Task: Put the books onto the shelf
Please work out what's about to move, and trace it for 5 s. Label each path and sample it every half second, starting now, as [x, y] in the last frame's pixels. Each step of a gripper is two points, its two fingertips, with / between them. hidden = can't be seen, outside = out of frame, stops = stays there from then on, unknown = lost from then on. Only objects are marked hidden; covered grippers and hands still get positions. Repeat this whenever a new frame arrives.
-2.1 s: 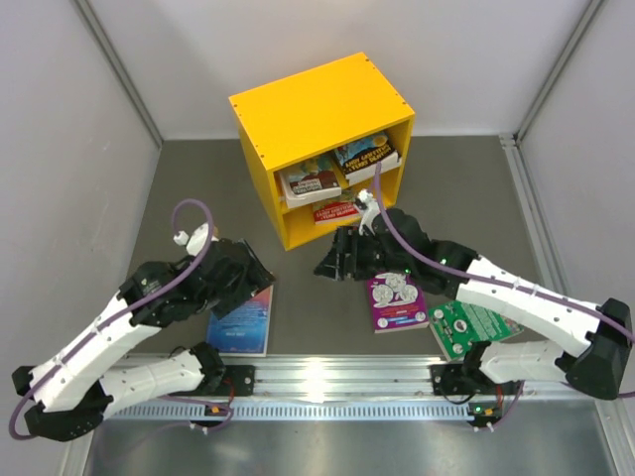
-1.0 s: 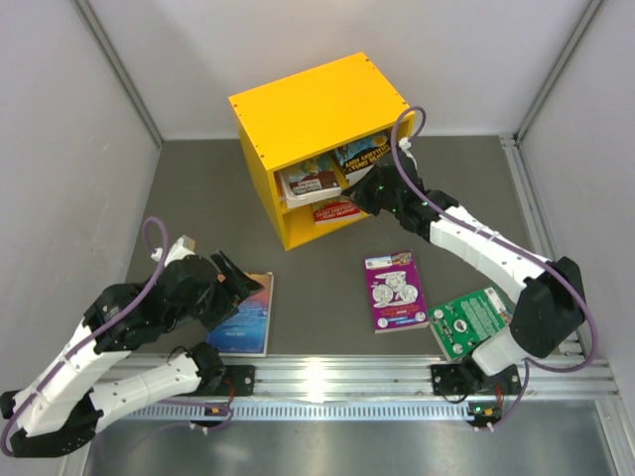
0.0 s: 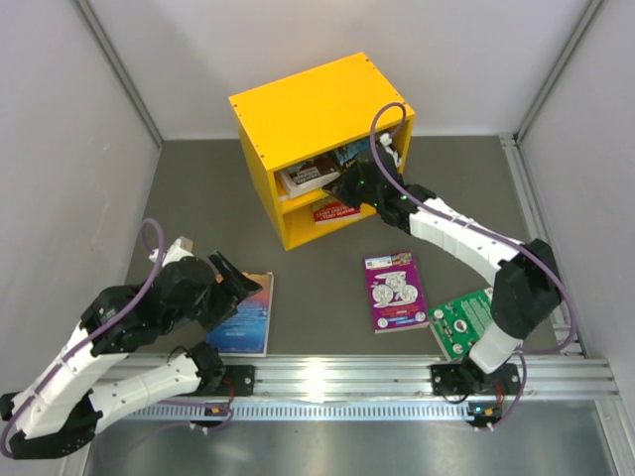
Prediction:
brown book: [307, 171] [307, 171] [307, 171] [307, 171] [307, 171] [307, 171] [307, 171] [304, 171] [299, 170] [293, 170] [293, 170]
robot's left gripper: [236, 308]/[259, 287] [238, 313]/[262, 291] [235, 313]/[257, 291] [235, 313]/[257, 291] [236, 317]/[259, 296] [238, 317]/[262, 295] [233, 316]/[255, 294] [231, 320]/[251, 299] [232, 323]/[253, 301] [235, 319]/[258, 297] [234, 318]/[268, 300]
robot's right gripper: [324, 188]/[324, 188] [351, 182]/[351, 182] [343, 179]/[343, 179] [381, 166]/[381, 166] [359, 180]/[359, 180] [341, 170]/[341, 170] [338, 158]/[338, 158] [342, 176]/[342, 176] [332, 171]/[332, 171] [325, 174]/[333, 180] [319, 201]/[342, 209]

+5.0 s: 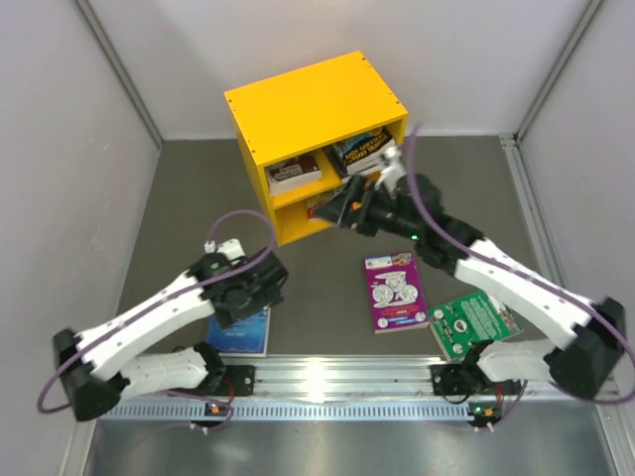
blue and orange book: [241, 313] [241, 313] [244, 314] [260, 315] [286, 312] [300, 298] [315, 283] [313, 274] [312, 252] [313, 232] [309, 217]
robot's left gripper: [234, 317]/[269, 301] [204, 306]/[231, 282] [201, 309]/[222, 283] [236, 310]/[248, 282] [260, 313]/[277, 287] [266, 294]/[288, 271] [295, 277]/[311, 267] [310, 264]/[314, 262] [300, 232]/[305, 227] [301, 213]/[303, 208] [294, 208]/[295, 202]
robot's right gripper: [313, 213]/[336, 220] [293, 288]/[318, 292] [299, 299]/[324, 303] [286, 302]/[311, 309] [289, 310]/[303, 314] [324, 302]/[330, 303] [327, 271]/[330, 274] [323, 266]/[332, 282] [341, 274]/[349, 285] [339, 268]/[344, 283] [335, 250]/[335, 254]

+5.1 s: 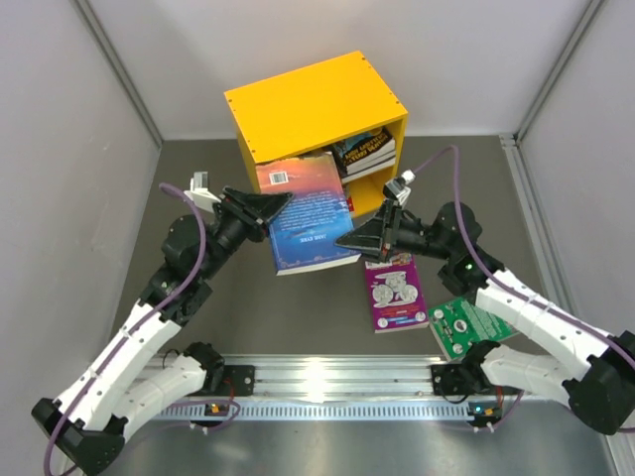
blue and orange book: [308, 213] [311, 142] [332, 91] [347, 89] [358, 84] [359, 91] stops
purple book: [396, 292] [396, 292] [396, 292] [396, 292] [396, 292] [396, 292] [396, 292] [396, 292] [396, 292] [389, 288] [383, 284]
robot's left gripper: [291, 199]/[292, 194] [281, 159]/[284, 150] [287, 179]/[291, 171] [281, 189]/[285, 182] [281, 190]/[285, 183] [280, 196]/[284, 190] [315, 260]/[343, 249] [338, 317]/[368, 311] [359, 307]/[388, 300] [366, 312]/[391, 301] [358, 299]/[381, 288]
robot's right gripper: [335, 242]/[334, 245] [347, 136]/[346, 140] [368, 83]/[369, 89] [378, 87]/[380, 92] [385, 89]/[389, 94] [413, 89]/[437, 107] [426, 215]/[456, 234] [406, 305]/[435, 321] [400, 283]/[428, 297] [388, 292]/[393, 295] [387, 287]/[391, 290]

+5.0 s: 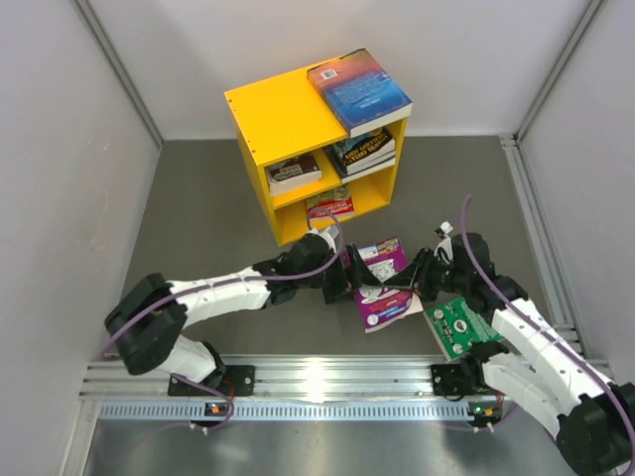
purple book: [382, 284] [383, 251] [382, 222] [380, 202] [377, 203] [373, 195] [367, 181] [356, 99] [354, 64] [359, 74] [361, 77]
robot's left gripper: [357, 296]/[381, 284] [367, 264]/[373, 261] [372, 215]/[378, 212] [369, 199]/[374, 195] [364, 199]/[369, 195] [361, 205]/[367, 201] [359, 200]/[364, 195] [345, 174]/[366, 160] [321, 196]/[342, 183] [305, 198]/[327, 184] [310, 200]/[333, 186]
robot's right gripper: [386, 285]/[390, 288] [380, 266]/[389, 288] [389, 236]/[390, 259] [397, 227]/[391, 253] [393, 216]/[386, 245] [393, 223]/[391, 230] [394, 209]/[395, 215] [401, 78]/[404, 82] [371, 73]/[375, 78] [369, 70]/[385, 91] [412, 56]/[438, 80]

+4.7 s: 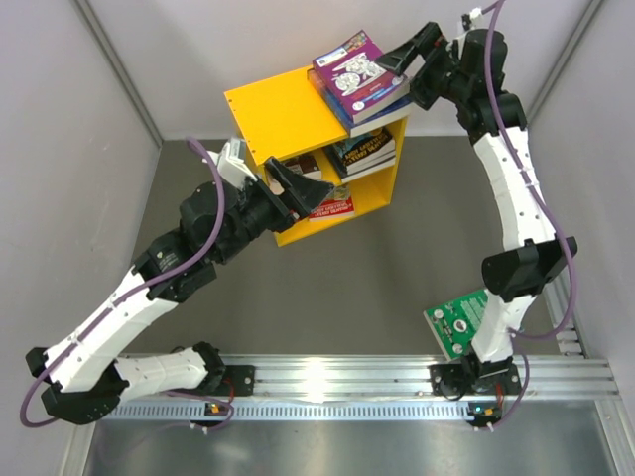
green book: [472, 322] [472, 322] [472, 322] [472, 322] [469, 322] [461, 322] [440, 317] [415, 310] [390, 302] [388, 300] [388, 291]
robot's left gripper: [309, 199]/[331, 185] [319, 205]/[344, 192] [356, 242]/[382, 233] [356, 248]/[380, 240] [342, 251]/[366, 243] [335, 254]/[359, 246] [329, 259]/[355, 250] [319, 307]/[346, 302] [346, 316]/[371, 309] [369, 317]/[384, 309] [358, 305]/[375, 296]
robot's right gripper: [377, 61]/[397, 85] [456, 82]/[488, 108] [469, 294]/[500, 320] [475, 306]/[501, 334] [512, 303]/[528, 335] [500, 303]/[511, 337] [407, 246]/[424, 273] [422, 250]/[447, 274] [399, 287]/[420, 308] [384, 299]/[396, 314] [388, 299]/[396, 309]

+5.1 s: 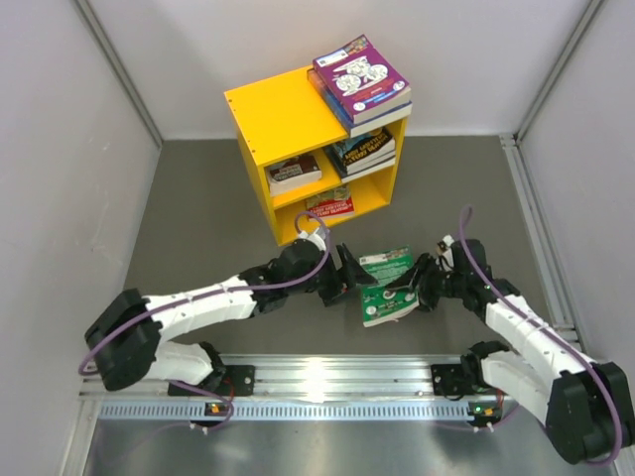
green book: [388, 287] [386, 266] [379, 260] [367, 249] [362, 238] [357, 238] [344, 243] [346, 254] [350, 246] [344, 218] [342, 200]
robot's left gripper: [357, 296]/[377, 283] [355, 290]/[373, 276] [367, 267]/[371, 264] [355, 254]/[360, 251] [349, 241]/[353, 237] [346, 244]/[349, 240] [328, 254]/[331, 250] [330, 267]/[338, 260] [328, 291]/[342, 281] [321, 285]/[336, 276] [315, 282]/[329, 273]
robot's right gripper: [386, 289]/[393, 299] [381, 267]/[383, 279] [377, 267]/[385, 293] [372, 265]/[377, 291] [374, 255]/[369, 284] [367, 258]/[364, 272] [367, 272]/[367, 277] [365, 275]/[366, 280] [368, 243]/[370, 246] [361, 214]/[363, 218] [358, 186]/[358, 190]

